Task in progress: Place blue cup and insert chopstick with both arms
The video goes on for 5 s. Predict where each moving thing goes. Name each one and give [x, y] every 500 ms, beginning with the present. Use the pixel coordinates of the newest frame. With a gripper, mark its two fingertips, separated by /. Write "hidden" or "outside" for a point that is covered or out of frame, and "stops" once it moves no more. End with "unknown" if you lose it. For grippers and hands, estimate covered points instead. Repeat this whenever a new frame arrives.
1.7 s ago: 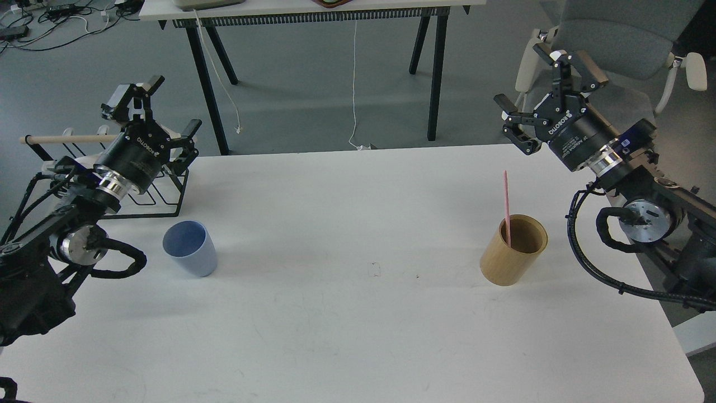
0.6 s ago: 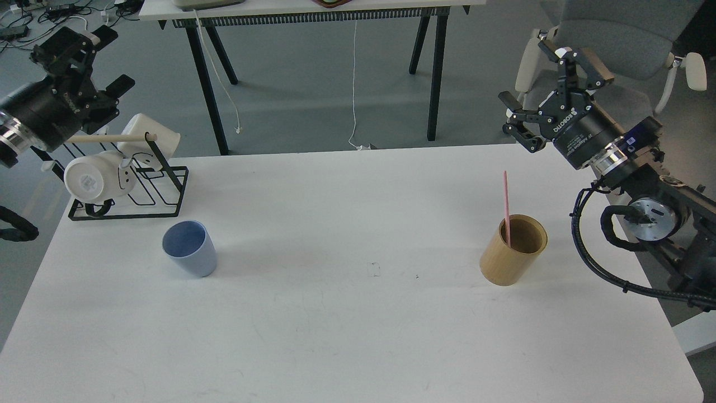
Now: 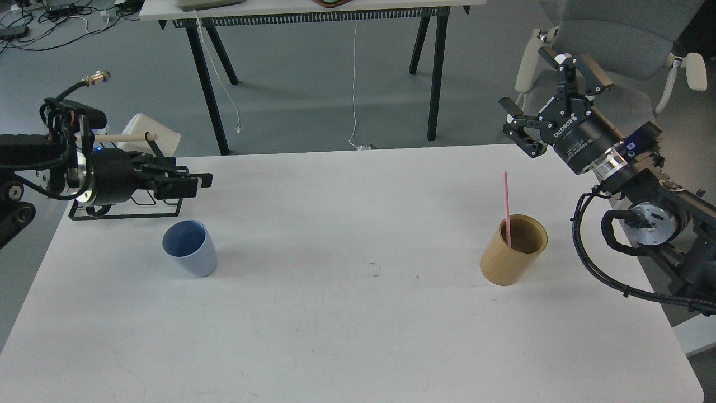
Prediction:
blue cup: [190, 249] [190, 249] [190, 249] [203, 240] [224, 225] [313, 207] [349, 214] [332, 233] [338, 245] [345, 256] [351, 258]
robot's left gripper: [206, 184]/[171, 168] [187, 228]/[152, 214] [188, 235]/[161, 225] [179, 237]/[178, 236] [183, 223]/[183, 223] [339, 184]/[339, 184] [361, 199]/[361, 199] [317, 215]/[317, 215] [342, 229]/[342, 229] [343, 235]/[342, 233] [349, 239]/[347, 235]
robot's right gripper: [541, 49]/[504, 96] [542, 50]/[504, 97] [541, 50]/[504, 97] [542, 55]/[505, 102] [543, 55]/[505, 101] [634, 17]/[582, 63] [644, 19]/[591, 64] stops

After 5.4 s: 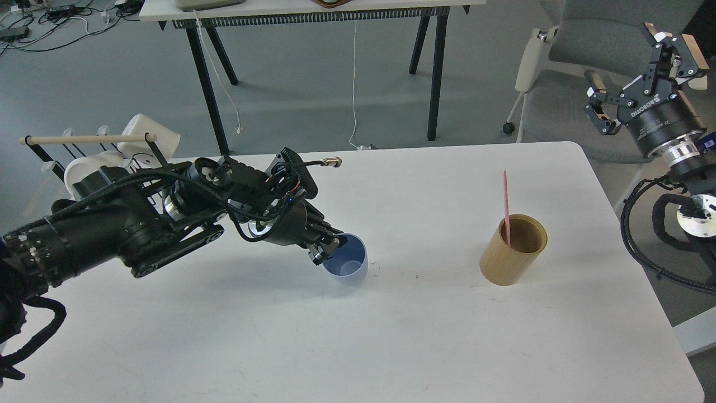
pink chopstick: [508, 223] [508, 223] [508, 223] [508, 223] [508, 223] [508, 223] [508, 223] [512, 217] [541, 168] [463, 168] [370, 180]
robot's left gripper: [342, 240]/[340, 236] [339, 241]/[336, 235] [347, 240]/[331, 210] [344, 120]/[318, 112] [198, 11]/[225, 54] [194, 42]/[223, 82] [201, 64]/[228, 103] [202, 65]/[229, 103] [208, 66]/[236, 105] [216, 102]/[237, 139] [209, 114]/[230, 150]
robot's right gripper: [645, 22]/[592, 66] [645, 22]/[592, 66] [643, 23]/[591, 68] [601, 40]/[582, 85] [571, 125]/[597, 129] [520, 182]/[547, 178] [488, 190]/[499, 188] [495, 187]/[496, 186] [542, 123]/[542, 123] [438, 64]/[438, 64] [318, 141]/[318, 141]

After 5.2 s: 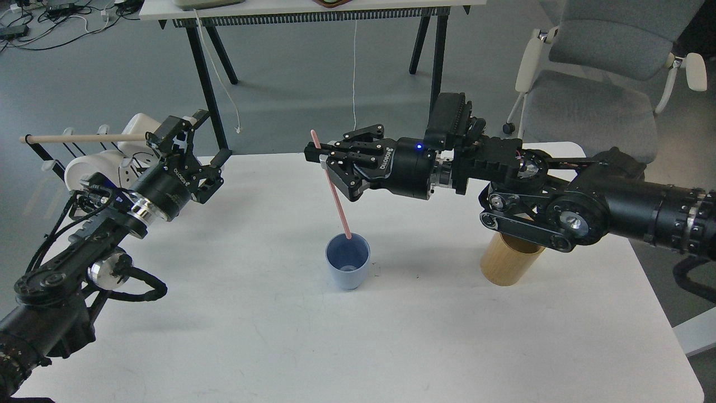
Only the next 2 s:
pink chopstick: [331, 185] [321, 220] [325, 236] stops
robot's right gripper: [306, 156]/[306, 155] [303, 189]/[315, 170] [305, 148]/[334, 120] [491, 12]/[491, 53] [559, 41]/[532, 86]

